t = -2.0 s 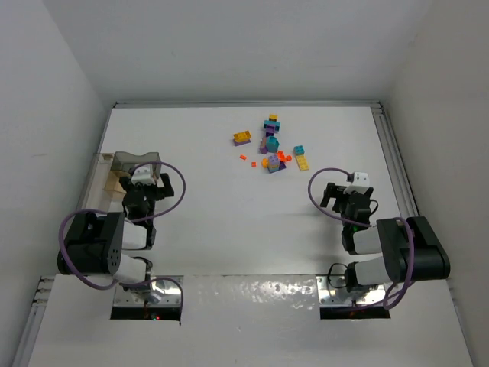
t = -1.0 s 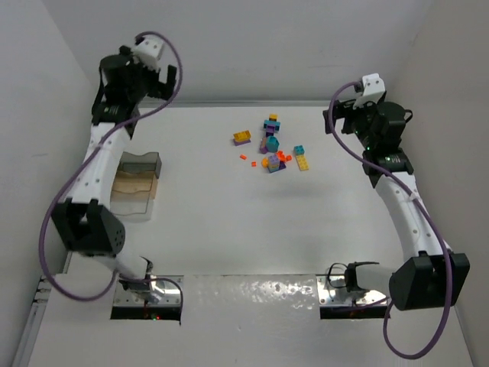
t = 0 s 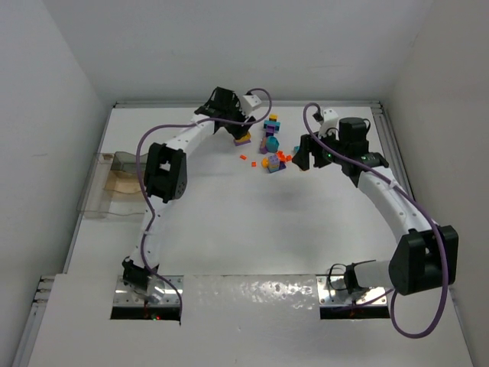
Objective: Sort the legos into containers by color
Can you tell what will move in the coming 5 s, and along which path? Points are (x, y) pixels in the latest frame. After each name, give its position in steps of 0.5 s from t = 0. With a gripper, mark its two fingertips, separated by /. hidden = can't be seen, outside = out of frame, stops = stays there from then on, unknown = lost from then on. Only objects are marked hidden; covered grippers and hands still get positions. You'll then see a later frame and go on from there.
yellow rounded lego brick: (241, 135) hidden (241, 135) (245, 123) (242, 118) (242, 143) (243, 142) (243, 141) (244, 141) (246, 144) (247, 145)
flat purple lego plate: (242, 141) (242, 141) (242, 141) (246, 130) (247, 124) (247, 149) hidden hidden hidden hidden hidden
robot's left gripper: (238, 123)/(246, 133) (240, 125)/(249, 137) (241, 136)/(244, 140) (244, 130)/(247, 134) (245, 123)/(244, 130) (246, 145)/(244, 152) (246, 144)/(245, 151) (247, 143)/(245, 150) (247, 142)/(246, 149) (247, 131)/(245, 146) (247, 142)/(246, 148)
robot's right gripper: (294, 158)/(310, 152) (293, 158)/(310, 152) (295, 160)/(311, 155) (286, 161)/(301, 155) (266, 152)/(276, 137) (250, 154)/(256, 139) (247, 150)/(250, 140) (247, 153)/(251, 140) (248, 149)/(250, 142) stops

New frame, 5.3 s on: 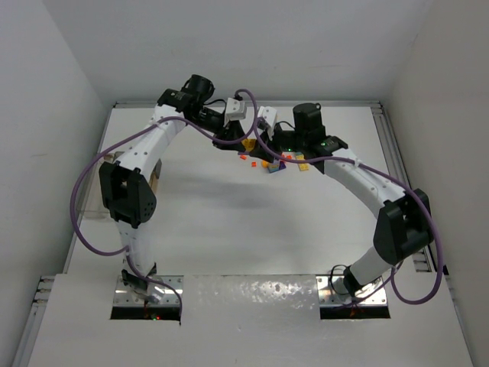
yellow rounded lego brick: (248, 144) (227, 110) (145, 112) (148, 137) (152, 156) (147, 157) (145, 153) (147, 158) (150, 162) stops
flat purple lego plate: (245, 152) (255, 164) (254, 150) (251, 152) (248, 153) (249, 154) (250, 155) stops
robot's left gripper: (247, 142)/(246, 149) (227, 110)/(229, 115) (142, 114)/(148, 115) (141, 136)/(143, 142) (151, 156)/(151, 162) (145, 156)/(145, 162) (142, 148)/(142, 154) (145, 154)/(144, 160) (148, 157)/(147, 163) stops
robot's right gripper: (250, 151)/(253, 144) (258, 166)/(261, 160) (258, 153)/(262, 148) (251, 152)/(255, 147) (253, 155)/(256, 150) (253, 156)/(257, 151) stops

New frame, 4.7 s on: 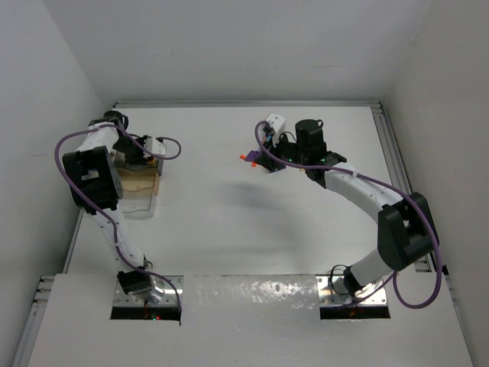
flat purple lego plate: (252, 156) (247, 154) (225, 148) (209, 147) (208, 149) hidden hidden hidden (143, 181) stops
robot's left gripper: (147, 157)/(147, 162) (146, 147)/(145, 162) (157, 123)/(158, 141) (200, 137)/(204, 157) (206, 145)/(207, 153) (200, 142)/(201, 147) (128, 149)/(129, 154) (134, 171)/(134, 176) (134, 167)/(134, 179) (154, 125)/(157, 135) (237, 138)/(240, 150)
robot's right gripper: (256, 158)/(260, 153) (256, 158)/(260, 153) (244, 147)/(249, 144) (214, 148)/(218, 147) (208, 150)/(212, 149) (208, 150)/(222, 146) (247, 141)/(264, 139) (247, 148)/(264, 146) (248, 150)/(265, 147) (263, 151)/(276, 148) (279, 158)/(295, 156)

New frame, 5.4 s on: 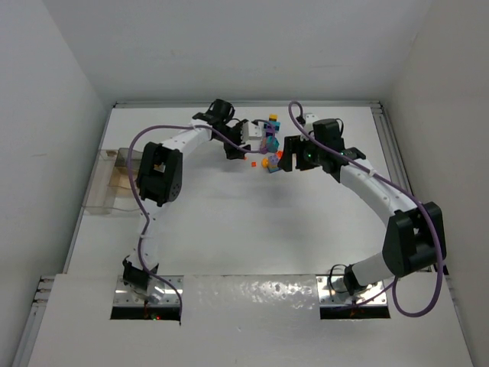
small orange rectangular lego: (243, 157) (243, 157) (242, 157) (156, 169) (125, 189) (128, 203) hidden hidden (129, 206) stops
robot's left gripper: (243, 143)/(244, 157) (244, 151)/(244, 158) (244, 158)/(244, 158) (148, 130)/(149, 131) (122, 193)/(122, 194) (129, 189)/(130, 198) (180, 146)/(181, 155) (247, 152)/(249, 163) (254, 160)/(254, 172) (254, 163)/(255, 166) (250, 165)/(250, 166)
robot's right gripper: (280, 163)/(296, 161) (281, 164)/(296, 162) (281, 163)/(296, 161) (280, 158)/(294, 156) (275, 157)/(289, 156) (275, 158)/(289, 156) (277, 157)/(292, 156) (286, 159)/(304, 158) (289, 163)/(307, 161) stops

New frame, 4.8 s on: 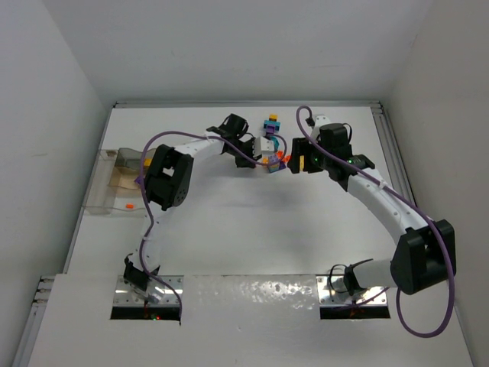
tiny orange square lego: hidden (250, 167) hidden hidden (135, 203) (135, 203) (135, 203) (135, 203) (135, 203) hidden hidden
teal lego brick with purple base: (276, 167) (276, 167) (276, 167) (276, 167) (276, 167) (276, 167) (276, 167) (276, 167) (243, 145) (225, 140) (214, 140)
robot's left gripper: (255, 164)/(255, 166) (206, 136)/(206, 138) (126, 179)/(127, 180) (132, 191)/(133, 202) (132, 168)/(135, 182) (145, 147)/(154, 160) (149, 151)/(158, 162) (149, 149)/(159, 161) (184, 139)/(194, 161) (206, 130)/(215, 154) (211, 137)/(214, 147)
robot's right gripper: (290, 163)/(308, 160) (289, 161)/(307, 159) (281, 158)/(297, 156) (280, 157)/(297, 155) (281, 156)/(296, 155) (263, 158)/(282, 155) (267, 166)/(280, 164) (271, 166)/(277, 164) (242, 142)/(248, 141) (216, 140)/(221, 140) (214, 138)/(219, 138)

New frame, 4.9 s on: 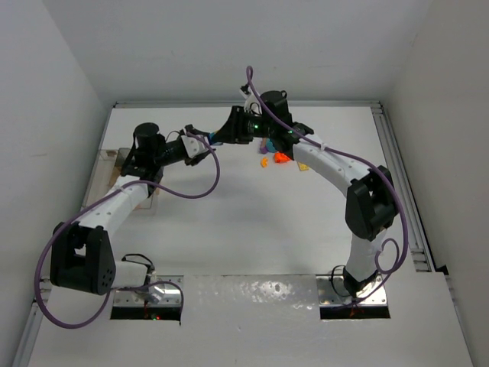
teal lego brick with purple base: (214, 140) (215, 142) (205, 148) (178, 154) (185, 158) (190, 158) (193, 158) (202, 158) (206, 156) stops
robot's left gripper: (211, 136)/(215, 147) (211, 138)/(214, 145) (196, 151)/(199, 157) (170, 153)/(174, 159) (181, 157)/(184, 163) (186, 156)/(189, 163) (187, 155)/(189, 162) (198, 157)/(200, 164) (201, 152)/(203, 159) stops
robot's right gripper: (214, 137)/(219, 138) (214, 139)/(219, 139) (232, 141)/(237, 142) (237, 137)/(243, 138) (248, 150)/(255, 149) (272, 187)/(279, 186) (263, 186)/(280, 181) (216, 144)/(230, 141) (205, 148)/(216, 147) (204, 148)/(210, 147) (206, 146)/(210, 146)

